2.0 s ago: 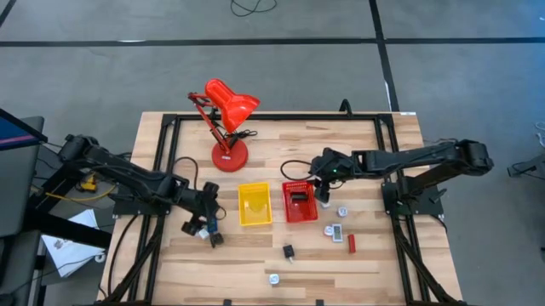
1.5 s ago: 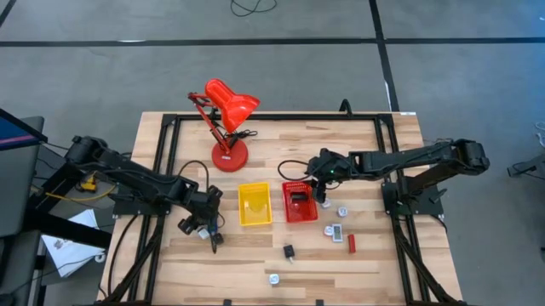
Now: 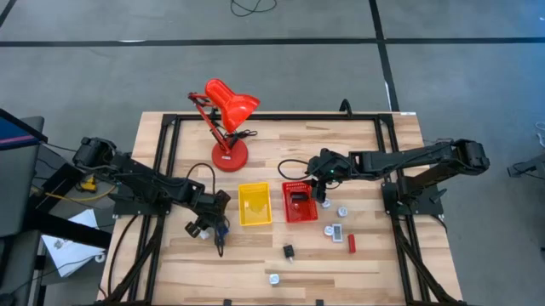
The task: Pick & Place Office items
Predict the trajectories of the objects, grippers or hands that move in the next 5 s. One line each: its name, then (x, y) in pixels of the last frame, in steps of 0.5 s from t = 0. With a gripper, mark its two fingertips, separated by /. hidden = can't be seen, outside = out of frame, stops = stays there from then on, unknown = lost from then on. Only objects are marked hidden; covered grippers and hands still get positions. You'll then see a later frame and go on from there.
blue rectangular stamp: (221, 229) (223, 229) (230, 218) (249, 211) (268, 203) (276, 201) (275, 201) (275, 201) (276, 203) (293, 190) (300, 195)
robot's left gripper: (221, 220)/(215, 227) (220, 219)/(215, 226) (230, 209)/(226, 218) (250, 192)/(248, 201) (274, 192)/(271, 200) (273, 193)/(269, 201) (273, 193)/(269, 201) (273, 192)/(269, 201) (272, 195)/(265, 207) (259, 182)/(254, 199) (245, 176)/(241, 195)
robot's right gripper: (303, 181)/(305, 174) (300, 184)/(303, 179) (295, 181)/(299, 176) (290, 180)/(295, 174) (284, 191)/(289, 186) (275, 199)/(280, 195) (273, 202)/(277, 199) (275, 201)/(276, 200) (277, 202)/(277, 201) (294, 190)/(294, 188) (304, 197)/(305, 194)

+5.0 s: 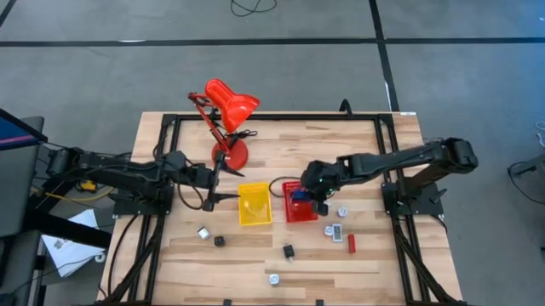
robot's left gripper: (245, 176)/(241, 195) (246, 176)/(242, 195) (246, 176)/(242, 195) (246, 177)/(242, 195) (246, 177)/(242, 195) (246, 177)/(242, 195) (246, 178)/(242, 195) (242, 191)/(239, 208) (231, 217)/(227, 234) (224, 229)/(222, 245) (222, 230)/(221, 246)
robot's right gripper: (304, 197)/(305, 194) (302, 203)/(302, 200) (302, 204)/(302, 201) (301, 204)/(301, 201) (302, 205)/(302, 200) (304, 204)/(304, 198) (315, 195)/(317, 184) (323, 184)/(328, 172) (325, 173)/(331, 161) stops

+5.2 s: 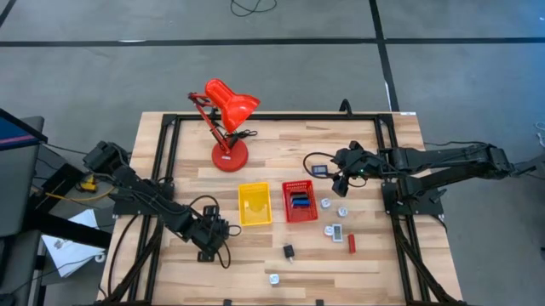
small black stamp: (219, 241) (224, 235) (229, 228) (234, 222) (240, 211) (246, 200) stops
robot's left gripper: (222, 229)/(220, 246) (218, 227)/(217, 242) (218, 230)/(217, 239) (235, 213)/(235, 222) (249, 194)/(249, 202) (248, 193)/(247, 201) (247, 193)/(247, 202) (247, 193)/(247, 201) (247, 193)/(247, 202) (247, 194)/(247, 205) (241, 189)/(240, 201)

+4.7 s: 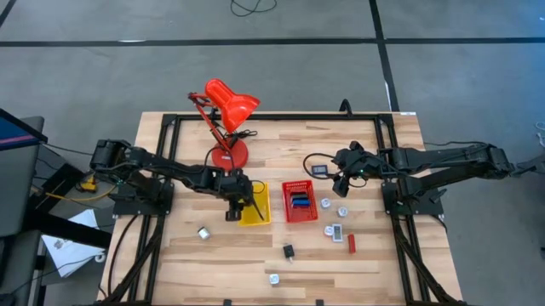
white and black stamp: (204, 233) (204, 233) (204, 233) (204, 233) (204, 233) (204, 233) (204, 233) (209, 228) (216, 222) (224, 213) (241, 207)
robot's left gripper: (247, 194)/(247, 205) (230, 194)/(230, 206) (212, 205)/(210, 221) (211, 219)/(206, 234) (208, 225)/(199, 239) (208, 225)/(199, 239) (208, 225)/(199, 239) (207, 225)/(201, 236) (218, 225)/(214, 232) (224, 209)/(223, 216) (244, 200)/(243, 208)

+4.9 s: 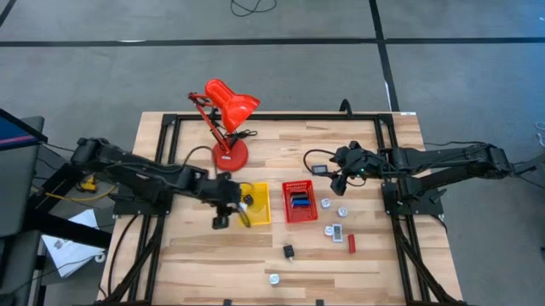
white and black stamp: (241, 207) hidden hidden hidden hidden hidden hidden hidden (260, 201) stops
robot's left gripper: (239, 202)/(238, 209) (250, 197)/(249, 204) (256, 192)/(251, 198) (262, 191)/(255, 192) (261, 194)/(255, 193) (264, 195)/(257, 195) (263, 198)/(256, 197) (265, 198)/(255, 196) (266, 187)/(261, 199) (254, 183)/(253, 197) (249, 186)/(248, 199)

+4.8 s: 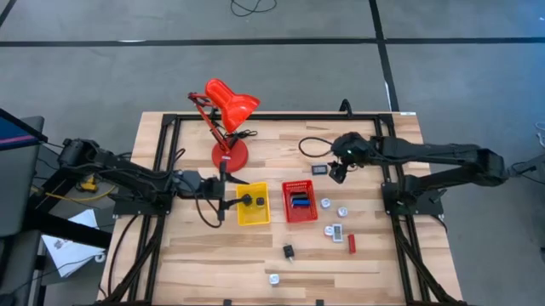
dark ink pad: (319, 170) (319, 170) (319, 170) (319, 170) (319, 168) (320, 166) (321, 165) (312, 167) (289, 179) (275, 179) (271, 178)
robot's left gripper: (250, 185)/(249, 198) (249, 185)/(249, 199) (249, 184)/(249, 197) (249, 184)/(249, 197) (249, 183)/(249, 197) (249, 183)/(249, 197) (249, 184)/(249, 198) (251, 175)/(252, 186) (266, 172)/(270, 180) stops
robot's right gripper: (328, 163)/(335, 152) (325, 166)/(330, 157) (323, 165)/(328, 156) (318, 173)/(319, 162) (317, 172)/(319, 161) (318, 171)/(319, 163) (320, 165)/(321, 159) (310, 169)/(312, 162) (287, 184)/(287, 176) (274, 183)/(274, 175) (270, 182)/(270, 174)

